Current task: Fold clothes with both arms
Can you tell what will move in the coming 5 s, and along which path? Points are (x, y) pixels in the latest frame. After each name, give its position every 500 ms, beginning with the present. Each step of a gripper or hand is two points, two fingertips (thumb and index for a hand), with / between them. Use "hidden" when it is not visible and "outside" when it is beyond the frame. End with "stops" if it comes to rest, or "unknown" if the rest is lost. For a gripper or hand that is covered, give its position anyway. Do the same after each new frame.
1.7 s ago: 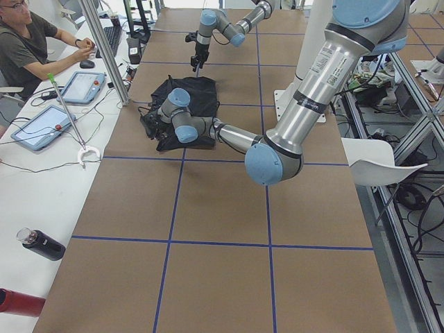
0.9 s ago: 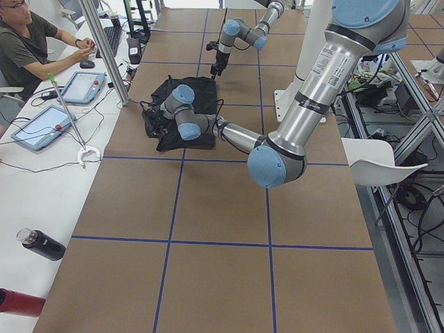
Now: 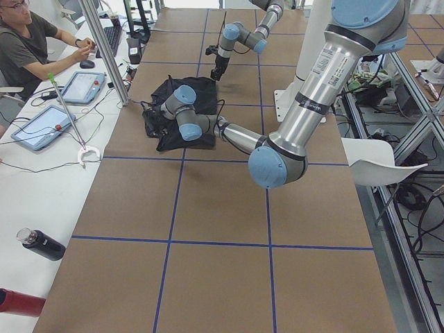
black shirt: (186, 112) (186, 112) (186, 112) (188, 112) (205, 106) (221, 100) (224, 99) stops
robot's left gripper: (151, 134)/(147, 127) (152, 135)/(147, 128) (152, 135)/(148, 129) (152, 135)/(148, 129) (153, 134)/(149, 128) (161, 116)/(157, 108) (170, 110)/(166, 102) (194, 120)/(189, 113) (222, 130)/(216, 124) (227, 133)/(221, 126) (230, 136)/(223, 130)
robot's right gripper: (213, 83)/(218, 80) (212, 83)/(216, 80) (211, 84)/(215, 82) (213, 82)/(213, 82) (223, 72)/(223, 72) (259, 74)/(259, 74) (279, 73)/(283, 70) (265, 65)/(272, 61) (245, 64)/(254, 62) (241, 65)/(250, 63) (239, 66)/(249, 64)

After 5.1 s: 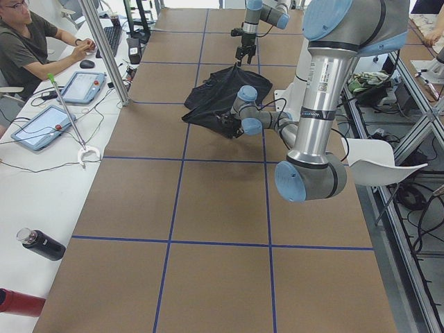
black shirt: (227, 99) (224, 99) (222, 99) (216, 99) (204, 101) (198, 102) stops
robot's left gripper: (231, 137)/(224, 130) (231, 138)/(225, 132) (223, 126)/(222, 126) (187, 110)/(187, 110) (156, 103)/(156, 103) (149, 101)/(149, 99) (165, 103)/(161, 90) (183, 110)/(178, 93) (186, 118)/(182, 101) stops
robot's right gripper: (239, 66)/(248, 64) (239, 66)/(248, 64) (239, 66)/(248, 64) (238, 66)/(247, 63) (237, 65)/(246, 63) (234, 66)/(243, 65) (232, 72)/(240, 70) (242, 80)/(242, 72) (244, 85)/(240, 80) (240, 87)/(237, 83) (239, 87)/(236, 84)

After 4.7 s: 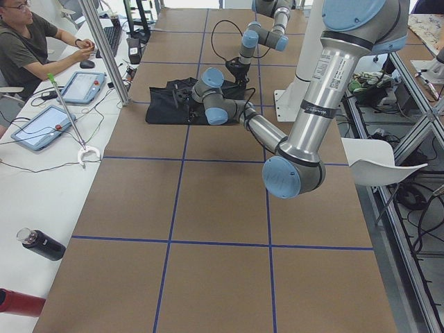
robot's right gripper: (239, 87)/(237, 84) (239, 88)/(236, 84) (237, 86)/(237, 86) (235, 83)/(235, 83) (235, 77)/(235, 77) (241, 75)/(241, 75) (242, 76)/(242, 74) (240, 79)/(243, 72) (235, 80)/(243, 75) (236, 80)/(243, 76) (238, 82)/(245, 78)

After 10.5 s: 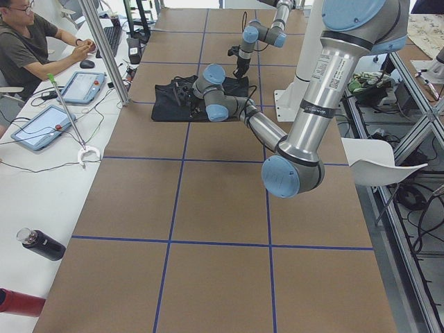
human hand on the left: (87, 46)/(92, 45) (83, 46)/(88, 47) (80, 46)/(85, 48) (79, 46)/(83, 49) (79, 46)/(83, 49) (79, 46)/(83, 49) (80, 45)/(84, 48) (80, 45)/(85, 47) (83, 45)/(88, 46) stops
robot's left gripper: (188, 115)/(182, 99) (189, 115)/(182, 98) (209, 109)/(200, 93) (235, 114)/(226, 100) (251, 118)/(242, 106) (254, 117)/(246, 106) (252, 116)/(244, 106) (250, 114)/(242, 104) (249, 114)/(242, 104) (249, 116)/(242, 106) (247, 112)/(243, 107)
robot's right gripper: (238, 81)/(239, 81) (240, 77)/(240, 77) (243, 75)/(244, 75) stops

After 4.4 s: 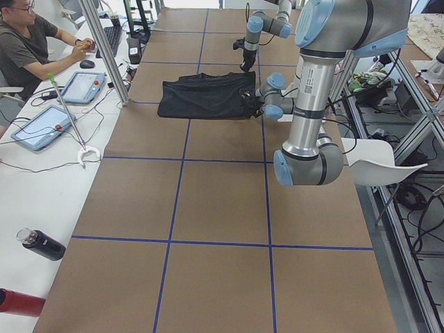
black shirt: (207, 96) (208, 96) (208, 95) (209, 95) (209, 94) (208, 93) (205, 93) (199, 94) (195, 95) (191, 97) (191, 97)
robot's left gripper: (249, 116)/(242, 106) (247, 113)/(243, 107) (245, 107)/(245, 107) (249, 101)/(249, 101) (252, 91)/(252, 91) (243, 83)/(243, 83) (226, 84)/(226, 84) (205, 90)/(205, 89) (186, 95)/(186, 95) (170, 105)/(167, 100) (163, 109)/(157, 94)
robot's right gripper: (246, 75)/(246, 75) (246, 75)/(246, 75) (246, 75)/(246, 75) (246, 72)/(247, 72) (250, 60)/(251, 60) (242, 53)/(243, 53) (224, 53)/(224, 53) (213, 56)/(213, 56) (201, 61)/(201, 61) (182, 69)/(184, 68) (168, 65)/(177, 61)

